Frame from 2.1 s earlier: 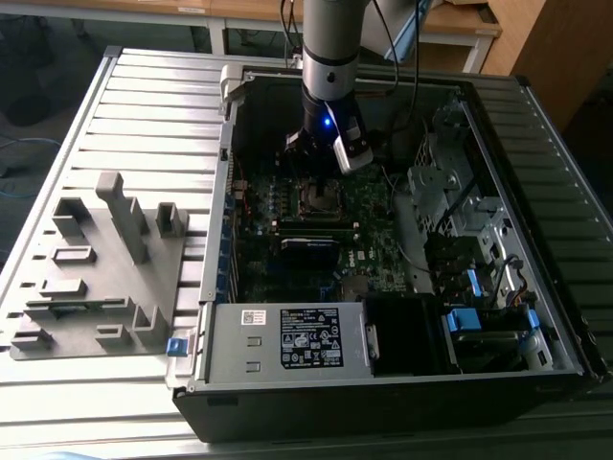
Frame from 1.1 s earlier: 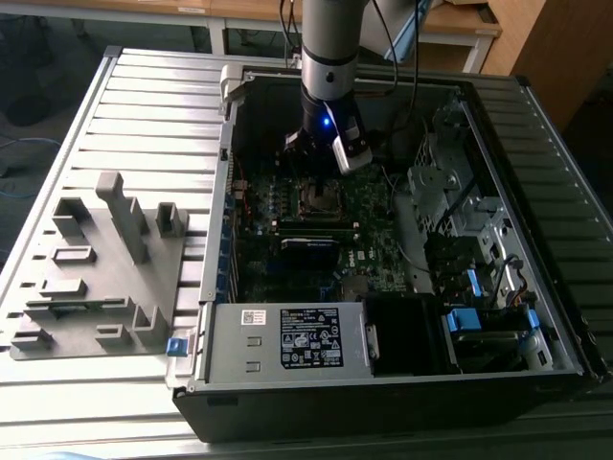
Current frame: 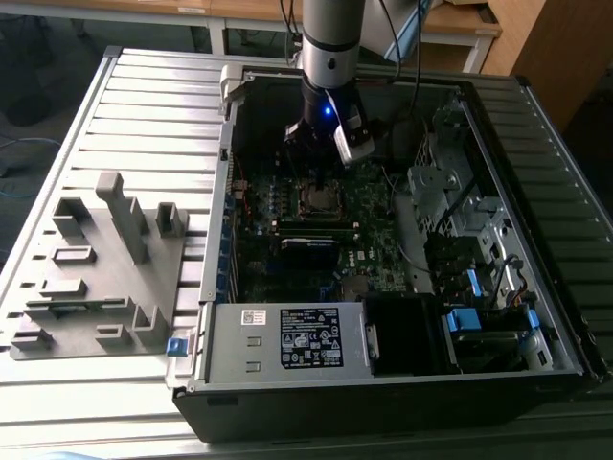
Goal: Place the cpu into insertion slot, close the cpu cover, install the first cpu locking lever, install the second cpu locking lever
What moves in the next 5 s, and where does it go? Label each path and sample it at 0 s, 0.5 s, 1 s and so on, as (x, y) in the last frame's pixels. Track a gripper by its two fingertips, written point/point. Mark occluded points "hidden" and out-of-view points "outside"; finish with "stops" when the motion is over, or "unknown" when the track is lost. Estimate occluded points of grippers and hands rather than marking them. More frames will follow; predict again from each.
gripper: (306, 189)/(306, 189) (306, 189)/(306, 189) (304, 189)/(303, 189) (299, 189)/(298, 189) (298, 188)/(298, 188) (299, 185)/(298, 185) (299, 182)/(299, 182) (299, 181)/(299, 181) (298, 181)/(298, 181) (294, 181)/(293, 181) (289, 181)/(288, 181)

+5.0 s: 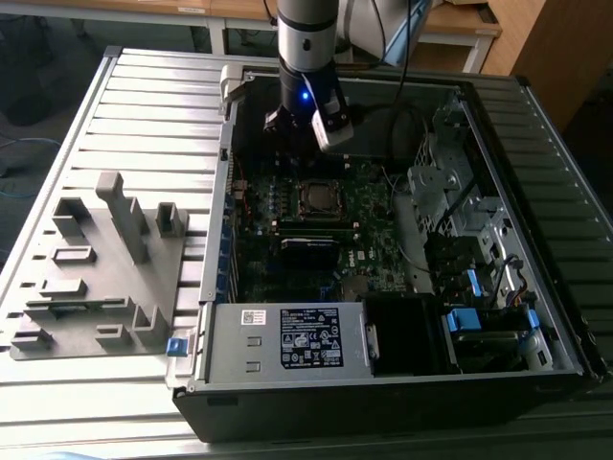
gripper: (289, 181)/(288, 181) (283, 181)/(283, 181) (276, 181)/(276, 181) (276, 181)/(275, 181) (276, 179)/(275, 179) (276, 178)/(275, 178) (272, 178)/(272, 178) (270, 179)/(270, 179) (269, 178)/(269, 178) (266, 176)/(266, 176) (265, 174)/(265, 174)

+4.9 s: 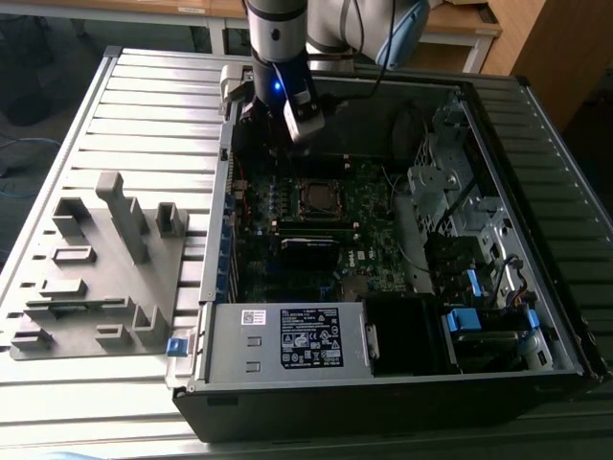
gripper: (265, 175)/(265, 175) (265, 172)/(264, 172) (265, 171)/(264, 171) (265, 170)/(264, 170) (265, 170)/(264, 170) (263, 170)/(263, 170) (262, 169)/(261, 169) (261, 168)/(260, 168) (261, 166)/(260, 166) stops

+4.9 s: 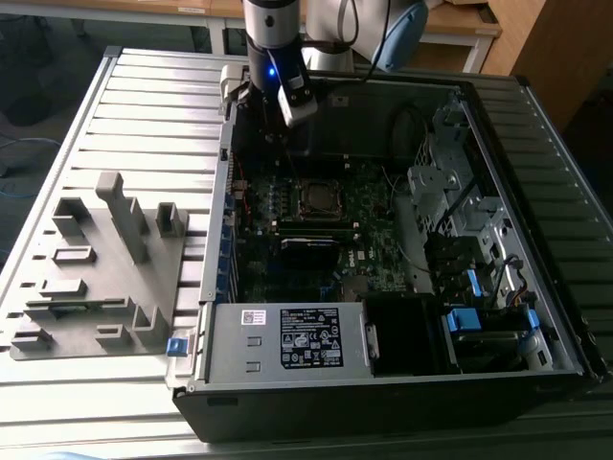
metal cpu locking lever: (291, 165) (292, 165) (294, 164) (298, 163) (301, 163) (307, 166) (315, 170) stops
gripper: (261, 163)/(260, 163) (261, 163)/(261, 163) (265, 163)/(265, 163) (273, 163)/(273, 163) (279, 163)/(279, 163) (284, 164)/(284, 164) stops

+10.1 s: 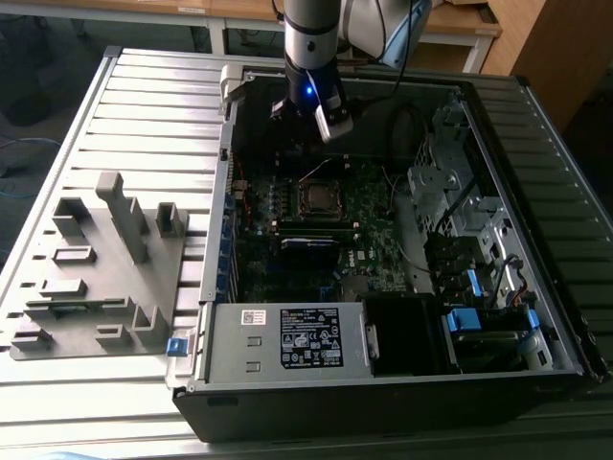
gripper: (292, 169)/(291, 169) (292, 169)/(291, 169) (293, 170)/(292, 170) (297, 171)/(296, 171) (300, 171)/(300, 171) (303, 171)/(302, 171) stops

